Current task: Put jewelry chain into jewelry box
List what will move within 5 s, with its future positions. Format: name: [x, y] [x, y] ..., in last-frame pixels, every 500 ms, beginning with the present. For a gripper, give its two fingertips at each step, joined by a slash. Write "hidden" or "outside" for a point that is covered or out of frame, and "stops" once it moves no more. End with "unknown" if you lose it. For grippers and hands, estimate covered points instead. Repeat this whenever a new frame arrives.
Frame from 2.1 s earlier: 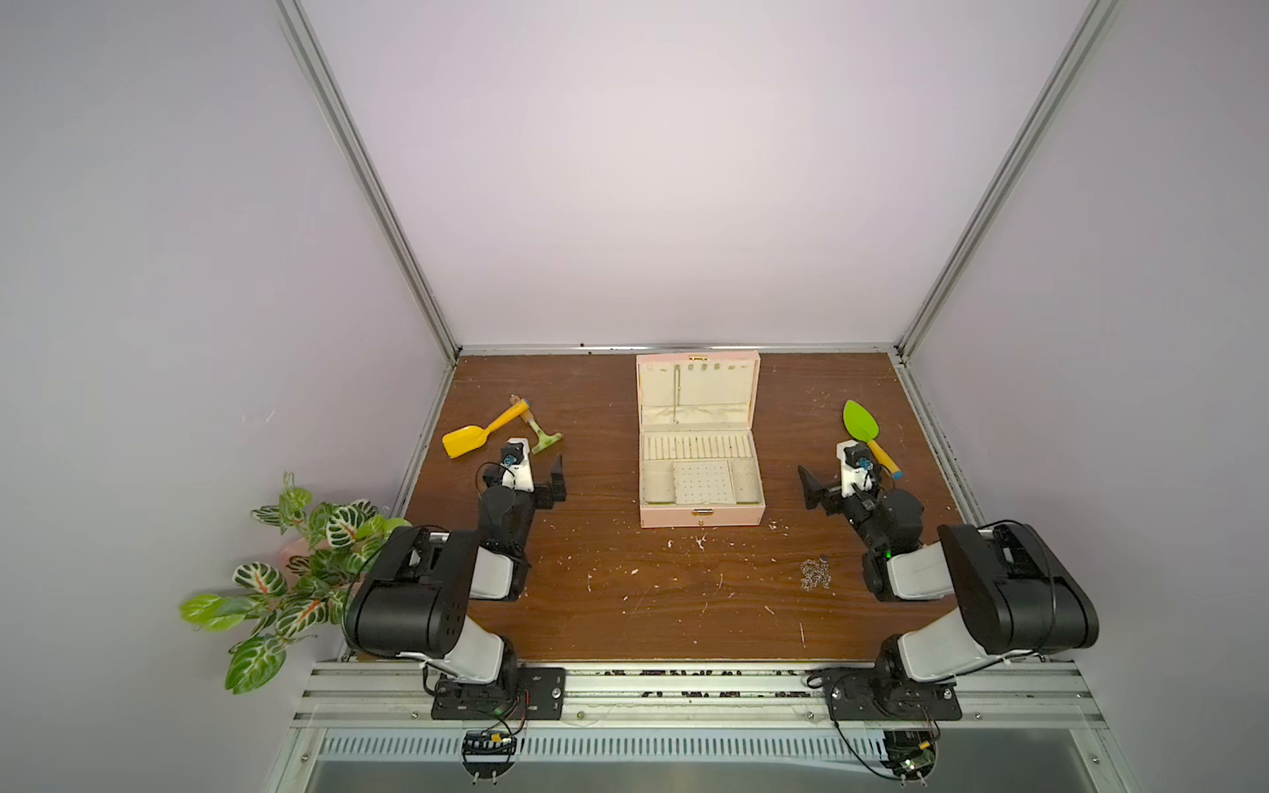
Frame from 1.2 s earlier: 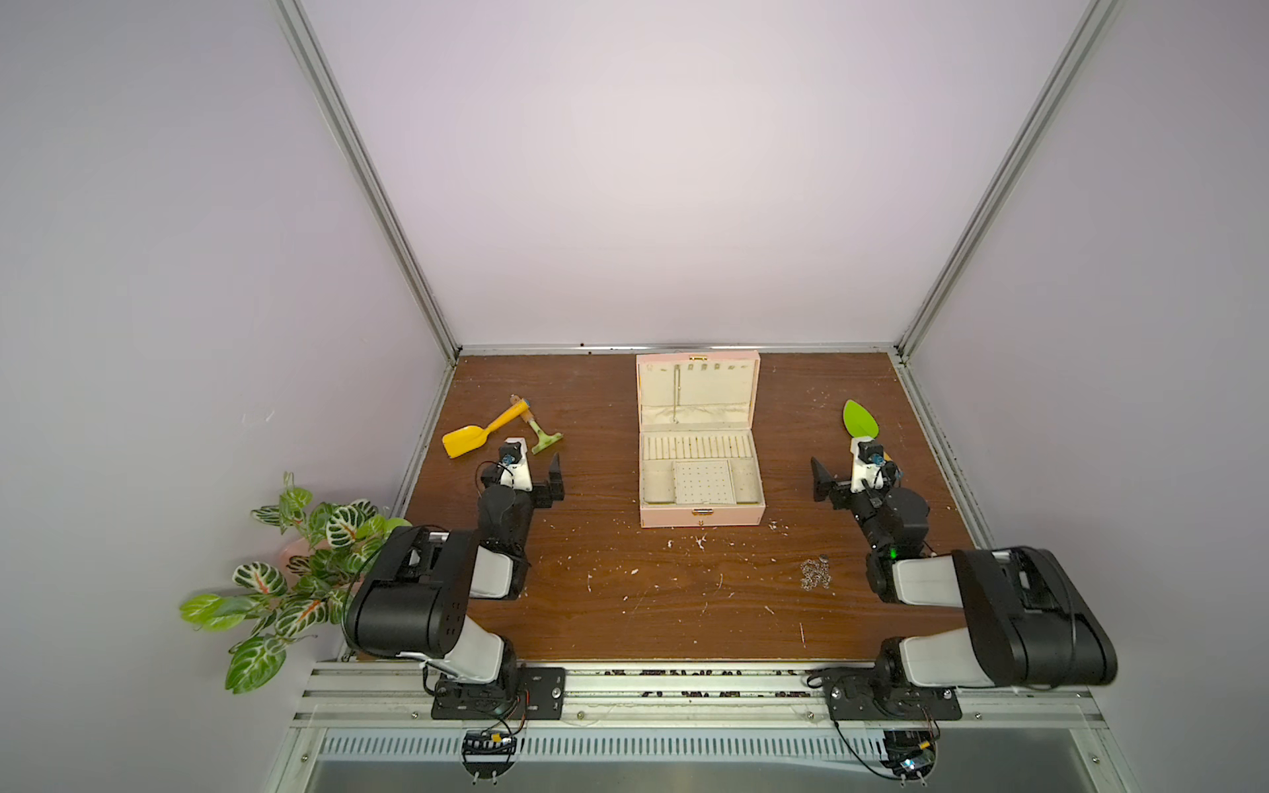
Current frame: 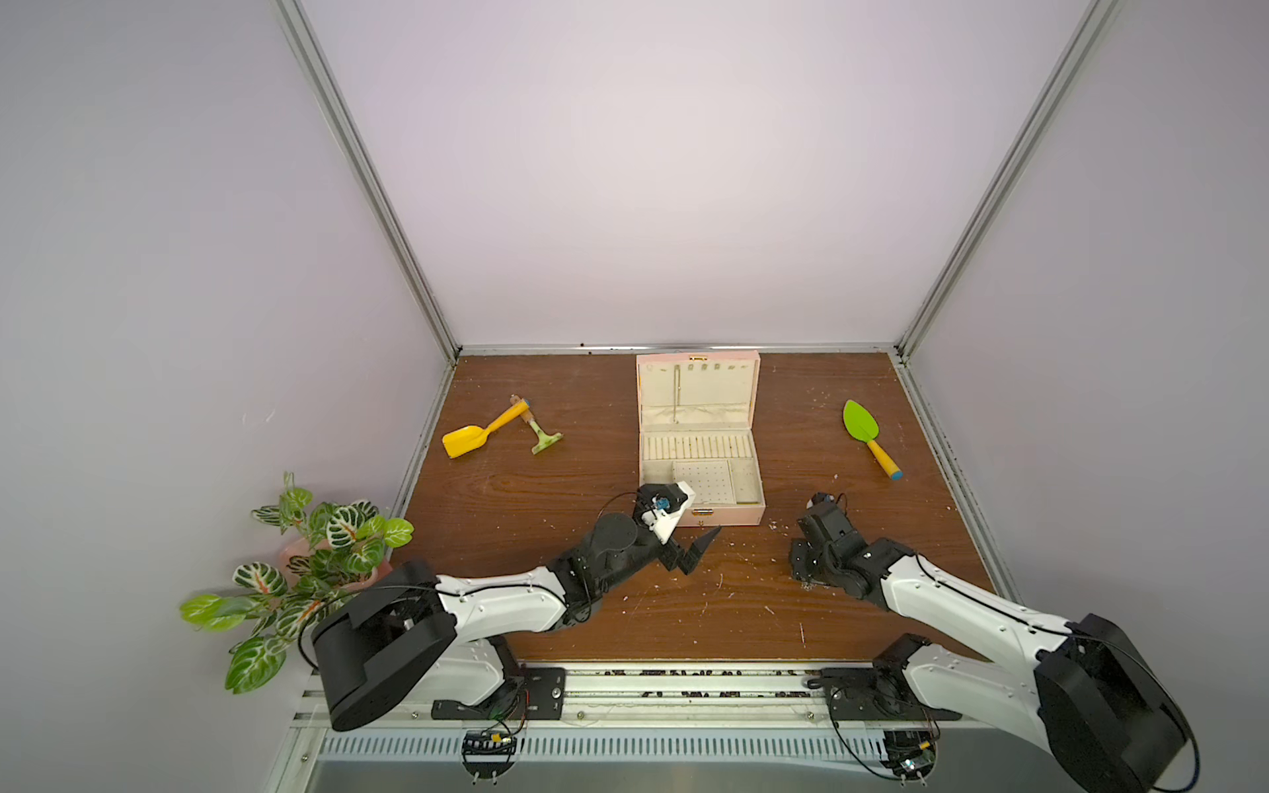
silver jewelry chain: [815, 573] [815, 573] hidden hidden [803, 575] [799, 576] [791, 579] hidden [780, 547] [773, 519] [767, 499]
robot's left gripper: [682, 487]/[719, 528] [689, 488]/[725, 531] [690, 489]/[726, 532] [691, 484]/[727, 528] [711, 493]/[740, 538] [711, 497]/[740, 540] [709, 500]/[739, 543] [706, 499]/[736, 543] [708, 496]/[736, 536] [732, 492]/[754, 524] [739, 497]/[759, 525]
robot's right gripper: [792, 557]/[806, 560] [802, 569]/[813, 571] [799, 574]/[806, 575] [793, 567]/[793, 567] [772, 522]/[772, 522] [776, 556]/[787, 554] [779, 569]/[785, 567] [776, 554]/[776, 554] [769, 510]/[769, 510] [761, 479]/[761, 479] [763, 448]/[763, 448]

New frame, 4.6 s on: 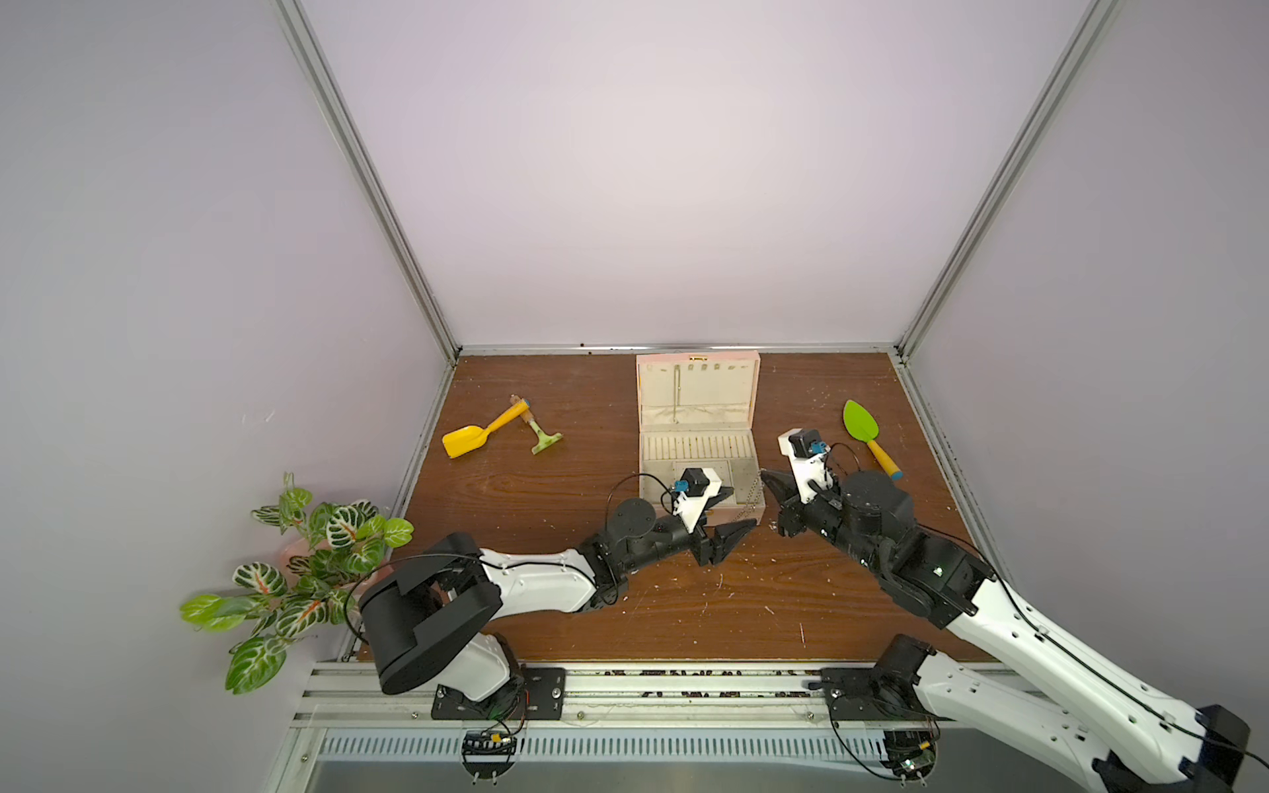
silver jewelry chain: [771, 513] [766, 496] [761, 478] [757, 468] stops
robot's left gripper: [734, 493]/[755, 523] [739, 498]/[758, 525] [740, 493]/[755, 512] [749, 491]/[759, 508] [774, 499]/[785, 518] [771, 494]/[784, 515] [766, 481]/[780, 503] [760, 472]/[776, 494] [756, 468]/[773, 488] stops
robot's right gripper: [761, 472]/[761, 472] [764, 444]/[764, 444] stops

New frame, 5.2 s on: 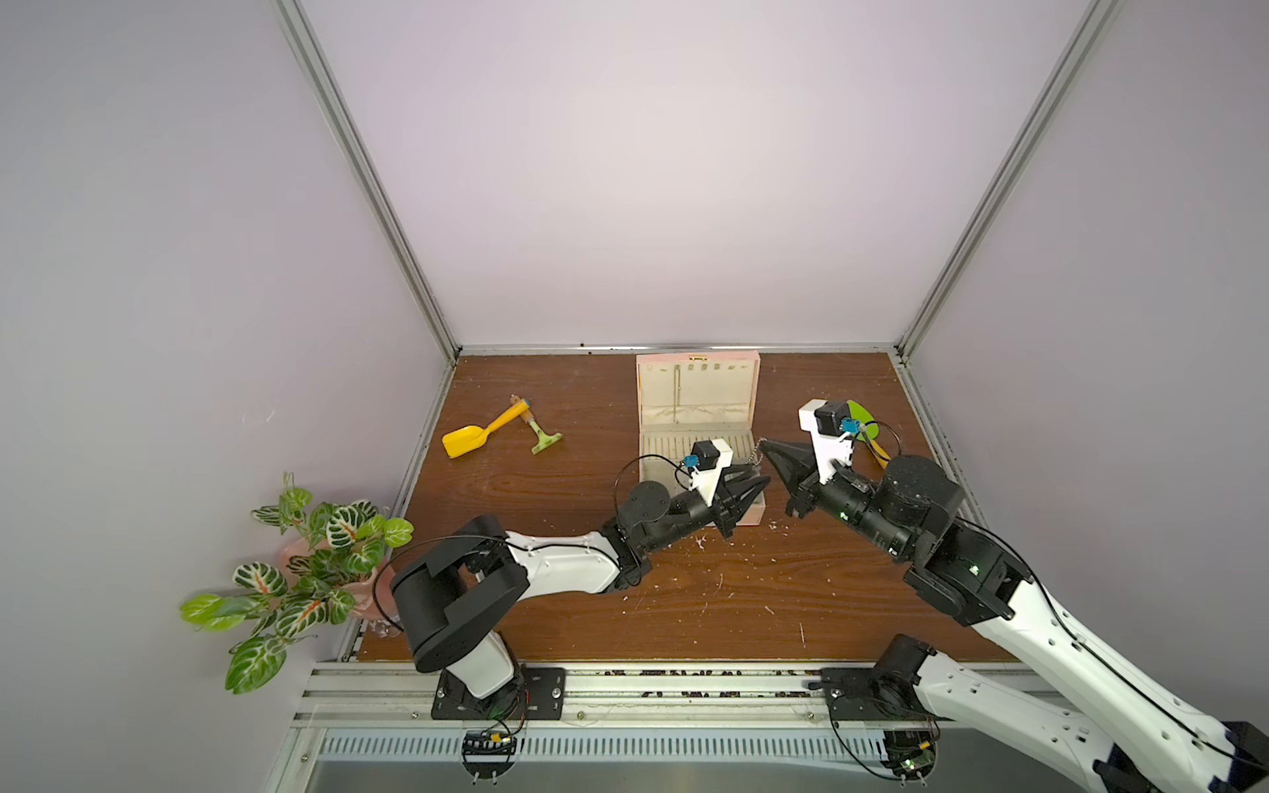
silver jewelry chain: [752, 470] [754, 470] [749, 521] [753, 529] [757, 535] [761, 535] [759, 535] [759, 535] [761, 511] [759, 490] [755, 470]
robot's left gripper: [759, 467]/[768, 478] [761, 475]/[762, 477] [759, 508]/[760, 509] [760, 519]/[761, 520] [768, 509]/[769, 510] [776, 505]/[777, 507] [773, 502]/[774, 503] [763, 512]/[764, 513] [745, 525]/[746, 526] [719, 496]/[741, 516] [680, 407]/[701, 420]
robot's right gripper: [760, 442]/[760, 442] [762, 441]/[762, 441] [749, 494]/[749, 494] [749, 528]/[770, 515] [754, 536]/[776, 514] [749, 527]/[762, 513] [754, 520]/[760, 514] [759, 510]/[759, 510] [762, 475]/[762, 475] [755, 463]/[755, 463] [762, 435]/[762, 435]

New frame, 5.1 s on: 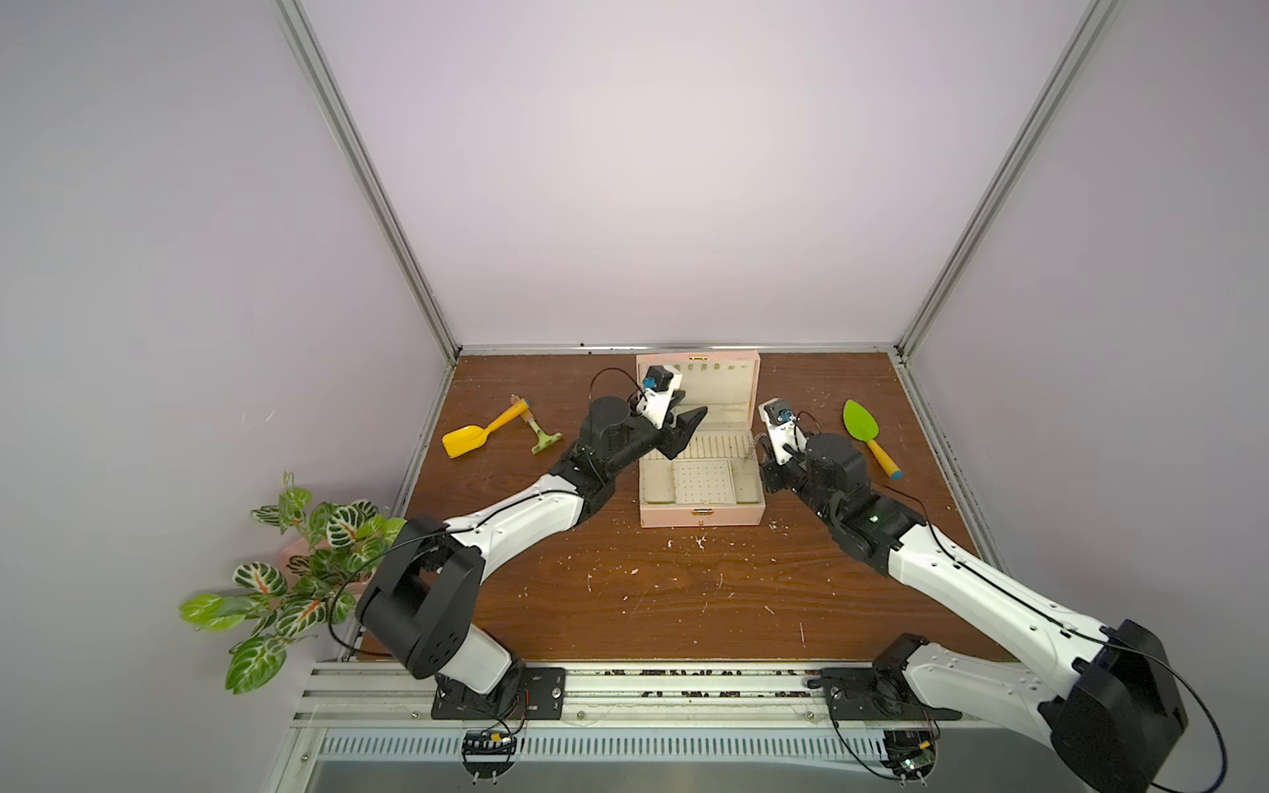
robot's left gripper: [685, 395]/[706, 410] [699, 380]/[714, 399] [699, 365]/[714, 383] [698, 362]/[713, 380] [706, 358]/[719, 376] [701, 371]/[707, 383] [696, 374]/[705, 388] [702, 360]/[712, 375] [707, 357]/[716, 372] [708, 362]/[711, 368] [694, 385]/[696, 391]

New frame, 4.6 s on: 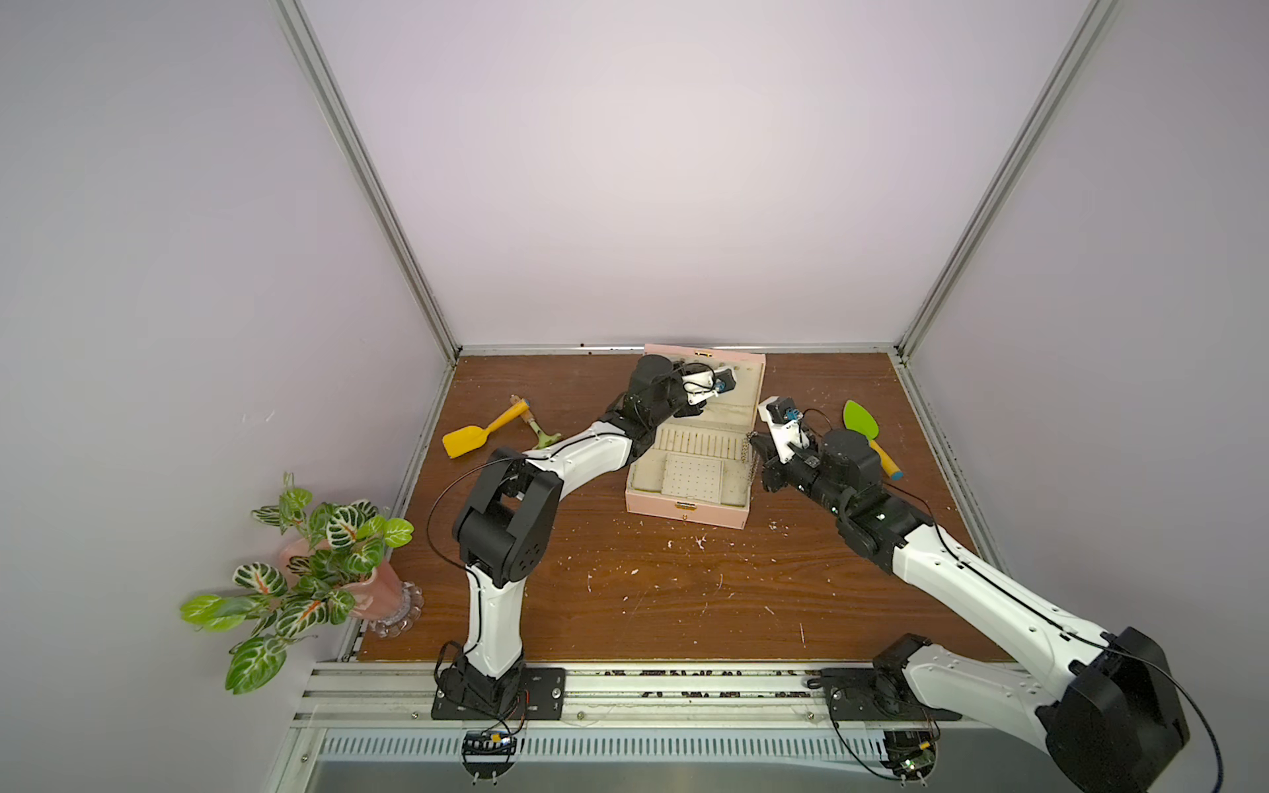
silver jewelry chain: [746, 460] [745, 460] [744, 460] [743, 460] [742, 460] [742, 460] [742, 460] [742, 460] [742, 460] [734, 442] [715, 426]
robot's left gripper: [704, 366]/[706, 372] [697, 384]/[700, 392] [703, 360]/[710, 373] [704, 360]/[711, 374] [710, 357]/[715, 369] [714, 360]/[714, 362] [710, 367]/[711, 368] [710, 369]/[710, 370] [711, 369]/[714, 377] [696, 378]/[707, 400] [697, 393]/[713, 412]
robot's right gripper: [748, 434]/[748, 434] [748, 434]/[748, 434] [746, 434]/[746, 434] [745, 434]/[745, 434] [745, 435]/[745, 435] [744, 437]/[744, 437] [745, 436]/[745, 436] [745, 436]/[745, 436] [745, 435]/[745, 435] [736, 416]/[736, 416] [711, 394]/[711, 394]

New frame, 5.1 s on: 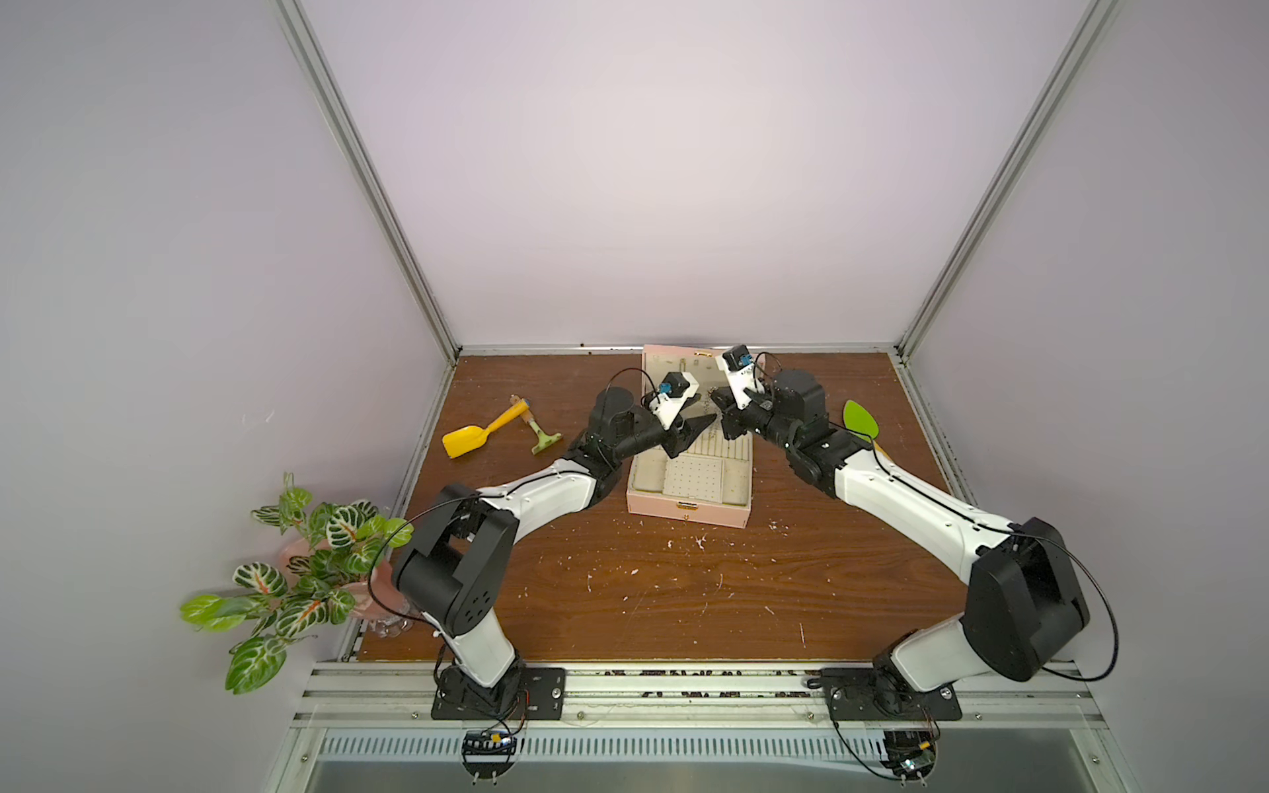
silver jewelry chain: [712, 422] [710, 420] [708, 418] [705, 412] [708, 402] stops
robot's left gripper: [699, 397]/[714, 416] [702, 397]/[712, 408] [705, 393]/[706, 395] [701, 373]/[702, 374] [700, 360]/[701, 361] [702, 359]/[703, 359] [701, 361]/[702, 361] [700, 365]/[701, 366] [700, 365]/[702, 366] [698, 365]/[703, 368] [690, 372]/[702, 379]
robot's right gripper: [709, 390]/[709, 390] [705, 391]/[705, 391] [705, 387]/[705, 387] [703, 388]/[703, 388] [708, 371]/[708, 371] [714, 363]/[714, 363] [715, 363]/[716, 363] [715, 361]/[717, 361] [713, 361]/[717, 360] [715, 373]/[721, 371] [731, 380]/[748, 372]

